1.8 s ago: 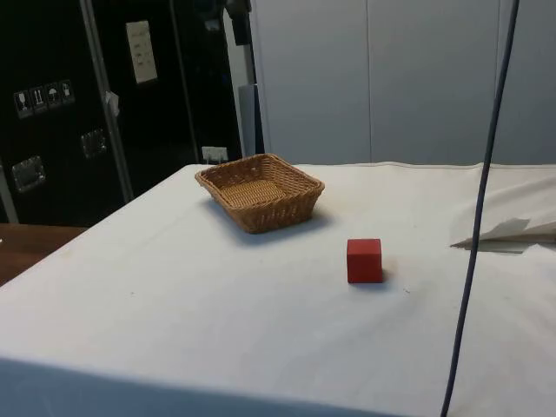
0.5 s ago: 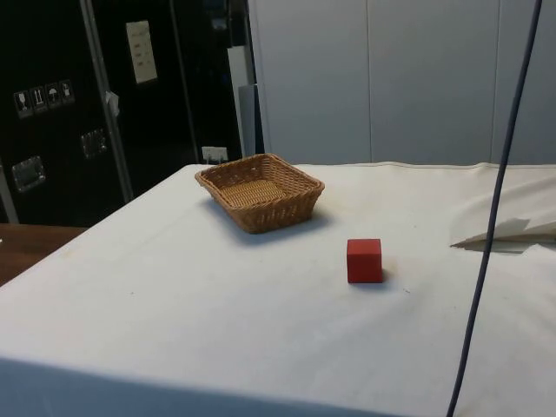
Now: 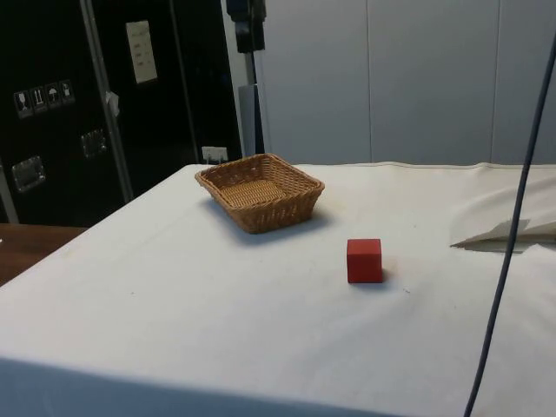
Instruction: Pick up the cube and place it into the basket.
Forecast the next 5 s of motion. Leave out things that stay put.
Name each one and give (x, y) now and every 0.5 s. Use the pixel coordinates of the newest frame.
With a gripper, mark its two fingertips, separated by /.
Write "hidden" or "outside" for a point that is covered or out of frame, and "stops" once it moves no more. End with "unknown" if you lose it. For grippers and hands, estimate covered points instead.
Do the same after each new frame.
robot gripper: (245, 50)/(258, 48) (269, 59)/(279, 57) (297, 74)/(301, 70) (325, 89)/(324, 83) (349, 105)/(347, 97) (355, 115)/(356, 105) (361, 125)/(364, 113) (354, 141)/(359, 126) (356, 162)/(359, 144) (358, 176)/(360, 157) (360, 197)/(362, 177)

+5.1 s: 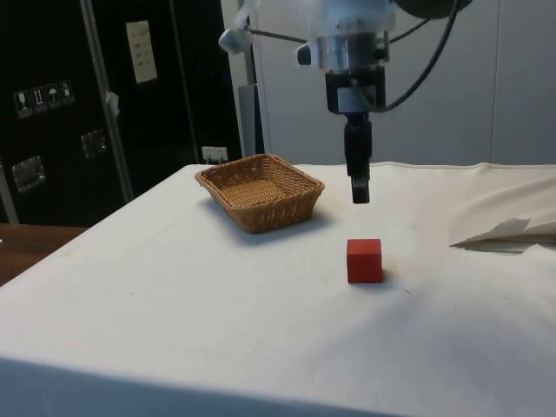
robot gripper: (361, 202)/(362, 181) (364, 217)/(365, 195) (367, 233)/(368, 209) (369, 242)/(370, 218) (371, 246)/(372, 222) (370, 246)/(371, 223) (367, 248)/(368, 226) (367, 258)/(367, 234) (367, 256)/(367, 232) (367, 257)/(368, 233) (370, 263)/(371, 241)

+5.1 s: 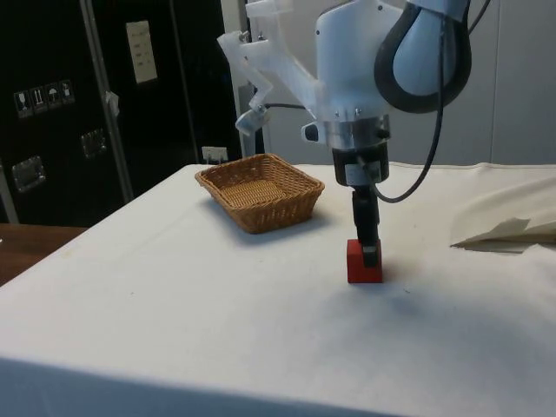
red cube: (364, 261) (364, 261) (364, 261) (364, 260) (364, 255) (359, 235) (357, 211) (354, 197) (350, 190) (342, 161) (335, 138)
robot gripper: (370, 265)/(372, 242) (369, 274)/(369, 250) (368, 276)/(368, 253) (368, 277)/(368, 255) (367, 272)/(367, 253) (363, 251)/(363, 233) (361, 227)/(360, 210) (358, 212)/(357, 196) (353, 205)/(352, 189) (346, 175)/(346, 161) (338, 151)/(339, 138)

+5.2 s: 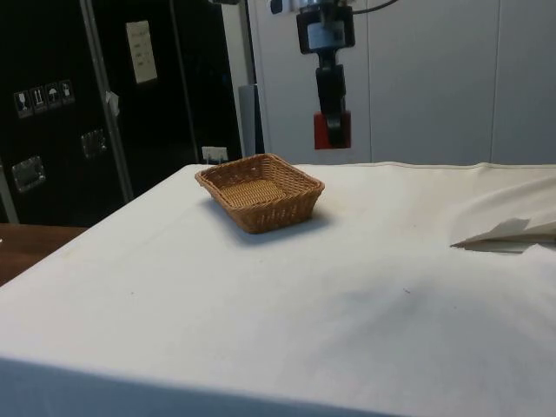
red cube: (333, 130) (316, 127) (295, 126) (279, 127) (269, 133) (262, 130) (261, 125) (259, 123) (255, 124) (252, 132) (253, 143)
robot gripper: (335, 143)/(336, 131) (318, 140)/(320, 128) (296, 138)/(300, 127) (279, 140)/(285, 128) (267, 145)/(275, 133) (259, 142)/(269, 132) (259, 137)/(268, 127) (255, 134)/(265, 124) (251, 135)/(261, 126) (249, 144)/(259, 134) (249, 155)/(260, 145)

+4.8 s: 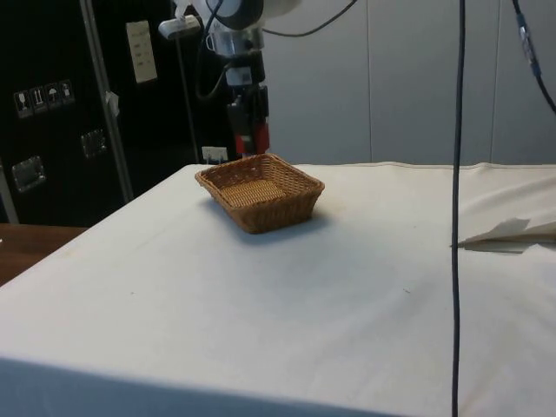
red cube: (252, 138) (254, 151) (254, 165) (254, 179) (255, 182) (256, 188) stops
robot gripper: (248, 150)/(259, 140) (251, 163)/(261, 153) (250, 176)/(261, 166) (249, 189)/(261, 180) (250, 193)/(261, 183) (251, 198)/(263, 189) (248, 199)/(266, 185) (244, 194)/(266, 178) (237, 181)/(259, 164) (230, 167)/(252, 150) (221, 160)/(240, 142)

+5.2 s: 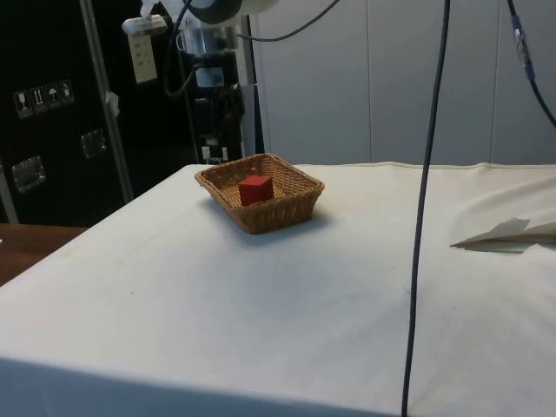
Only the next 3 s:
robot gripper: (216, 158)/(235, 140) (204, 155)/(222, 137) (197, 138)/(215, 124) (191, 120)/(209, 109) (197, 109)/(215, 100) (210, 102)/(228, 95) (218, 97)/(236, 91)

